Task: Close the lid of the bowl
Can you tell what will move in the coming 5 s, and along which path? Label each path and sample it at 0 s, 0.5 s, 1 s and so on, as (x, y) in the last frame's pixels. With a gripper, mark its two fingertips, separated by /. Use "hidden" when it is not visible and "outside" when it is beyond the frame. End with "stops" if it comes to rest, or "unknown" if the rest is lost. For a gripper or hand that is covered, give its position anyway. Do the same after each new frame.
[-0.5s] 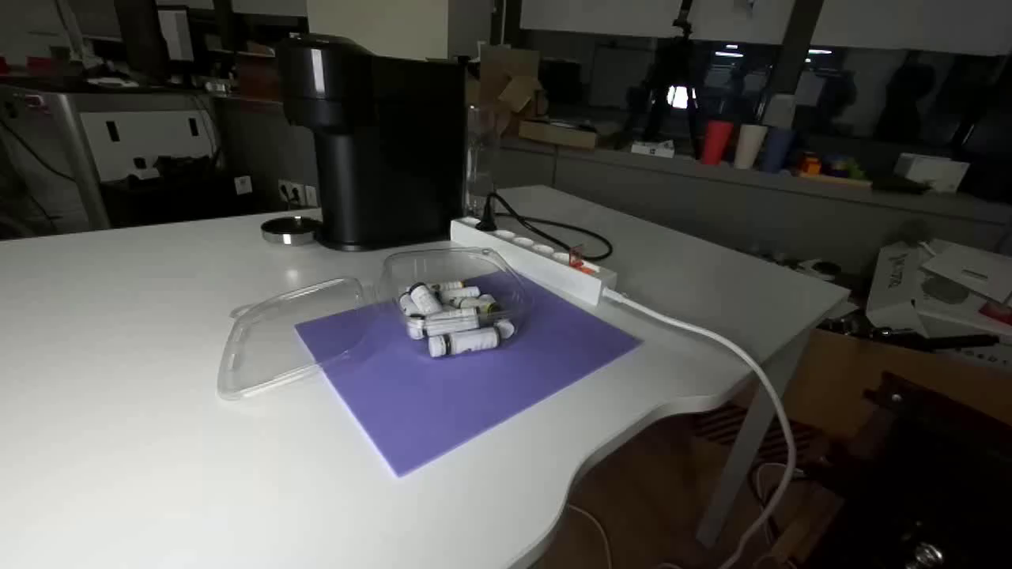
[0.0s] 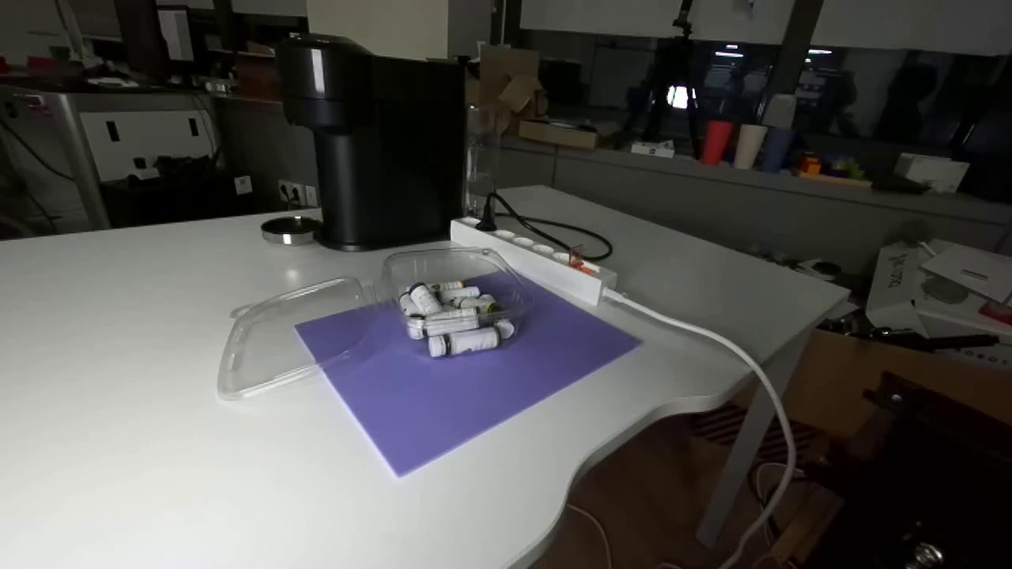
black two-finger gripper: outside outside outside (299, 36)/(313, 35) (298, 62)/(310, 56) (299, 147)/(316, 127) (316, 215)/(333, 185) (350, 249)/(355, 214) (370, 302)/(367, 256) (376, 348)/(374, 293) (379, 383)/(379, 326)

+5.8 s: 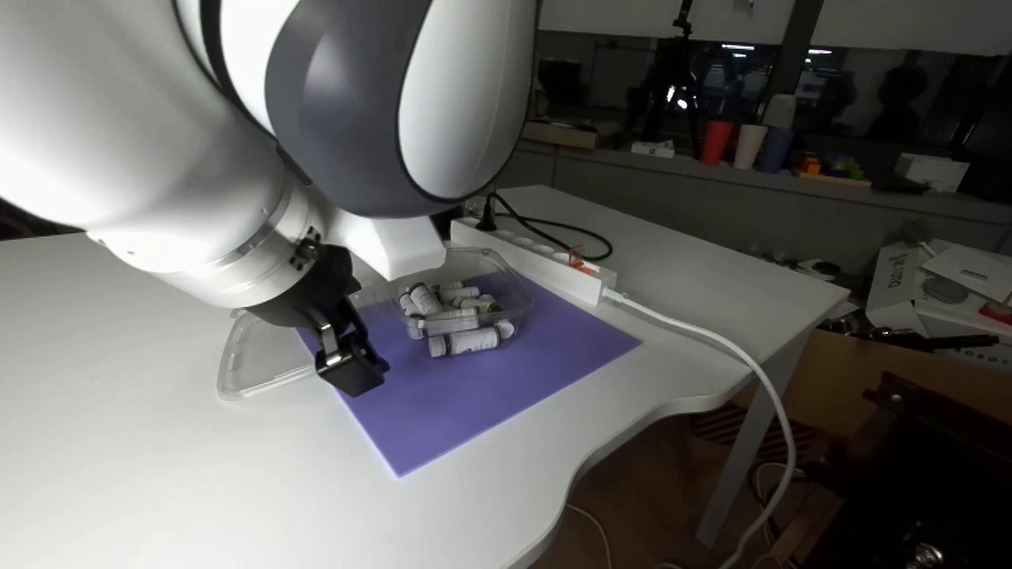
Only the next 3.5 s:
clear plastic lid: (294, 335) (294, 335) (288, 326) (286, 302) (302, 270) (344, 232) (398, 253) (449, 272)
black two-finger gripper: (367, 389)/(378, 368) (339, 401)/(352, 378) (305, 391)/(318, 366) (278, 363)/(294, 336) (282, 323)/(301, 296) (327, 273)/(349, 251) (374, 249)/(389, 229) (417, 226)/(427, 209)

